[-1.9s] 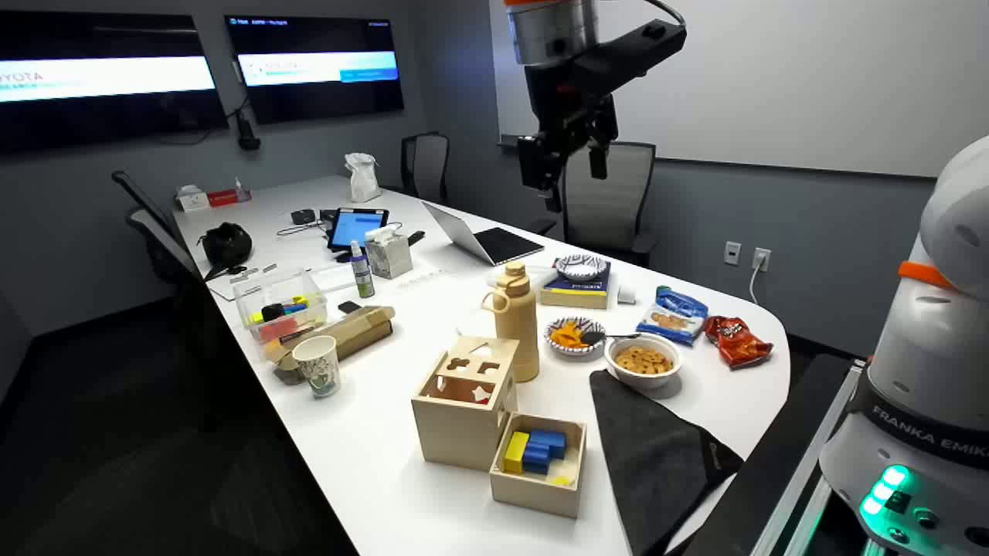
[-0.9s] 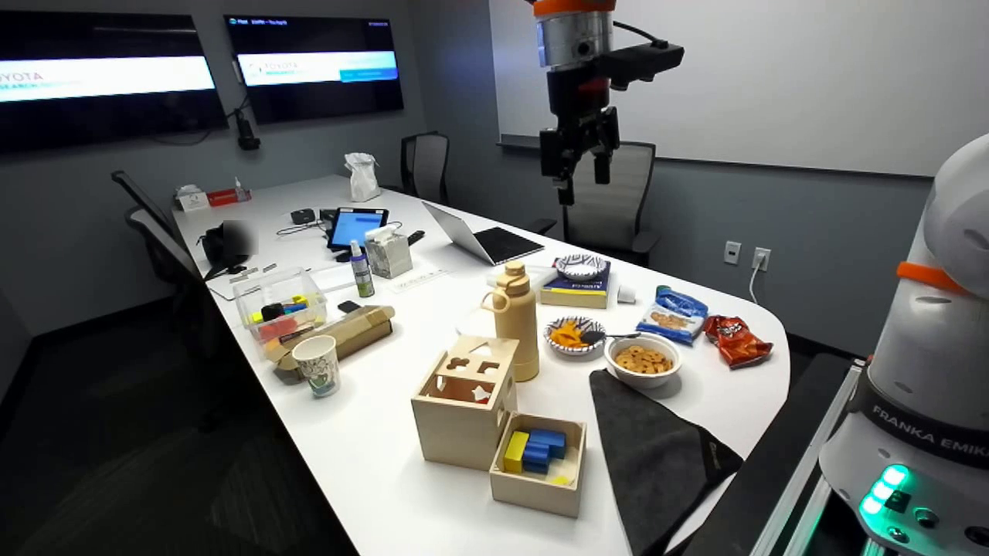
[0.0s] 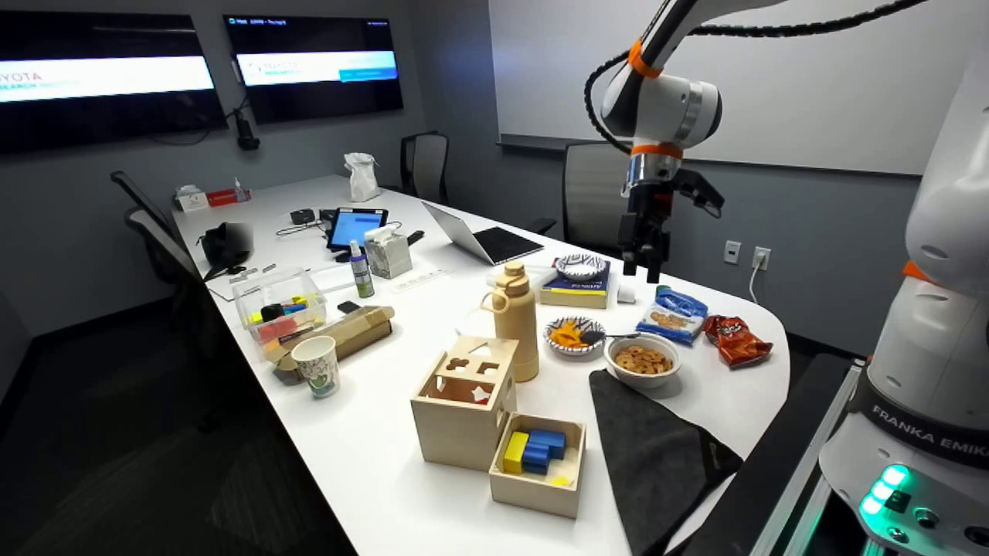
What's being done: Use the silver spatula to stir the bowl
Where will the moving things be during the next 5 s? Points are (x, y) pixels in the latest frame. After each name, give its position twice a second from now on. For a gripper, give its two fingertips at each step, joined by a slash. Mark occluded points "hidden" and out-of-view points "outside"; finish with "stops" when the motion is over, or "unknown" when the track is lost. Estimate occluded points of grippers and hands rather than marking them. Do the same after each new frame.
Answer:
silver spatula: (607, 337) (607, 337) (607, 337) (607, 337) (607, 337) (607, 337) (606, 338) (597, 337) (586, 331) (575, 323) (587, 329)
orange tortilla chip: (566, 335) (566, 335) (566, 335) (566, 335) (566, 335) (566, 335) (566, 335) (555, 366) (550, 380) stops
gripper: (653, 284)/(632, 277) (647, 315)/(623, 310) (648, 329)/(622, 323) (651, 342)/(623, 332) (646, 346)/(618, 331) (639, 352)/(614, 336) (629, 351)/(620, 345) (624, 354)/(623, 353) (624, 339)/(623, 338) (610, 317)/(608, 317) (609, 333)/(607, 333)

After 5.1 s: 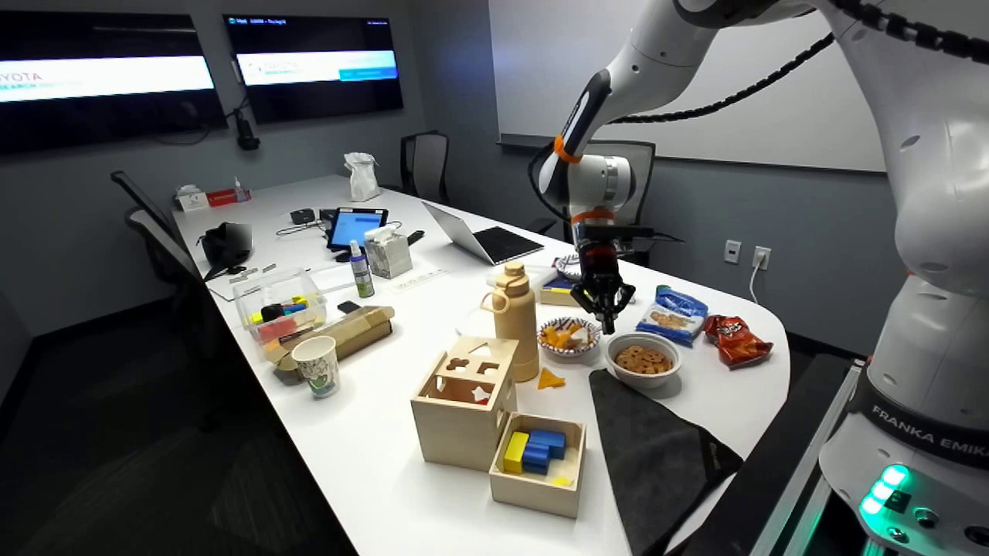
gripper: (612, 334)/(611, 334) (626, 326)/(624, 327) (619, 316)/(617, 317) (613, 324)/(611, 324) (620, 321)/(618, 321) (623, 313)/(621, 313) (616, 316)/(614, 316) (617, 320)/(615, 321) (626, 308)/(624, 308) (622, 313)/(620, 313) (612, 319)/(610, 320)

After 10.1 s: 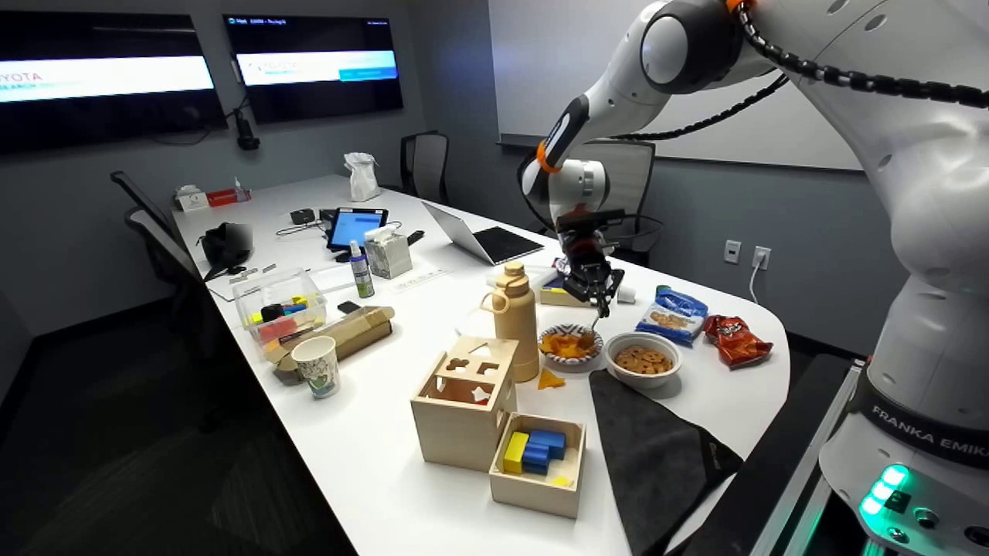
gripper: (609, 315)/(607, 316) (602, 316)/(600, 316) (596, 317)/(595, 317) (606, 316)/(604, 316) (610, 317)/(608, 318) (604, 320)/(602, 321) (600, 323)/(598, 323) (606, 318)/(604, 318) (605, 321)/(604, 322) (618, 332)/(617, 332) (626, 337)/(624, 337)

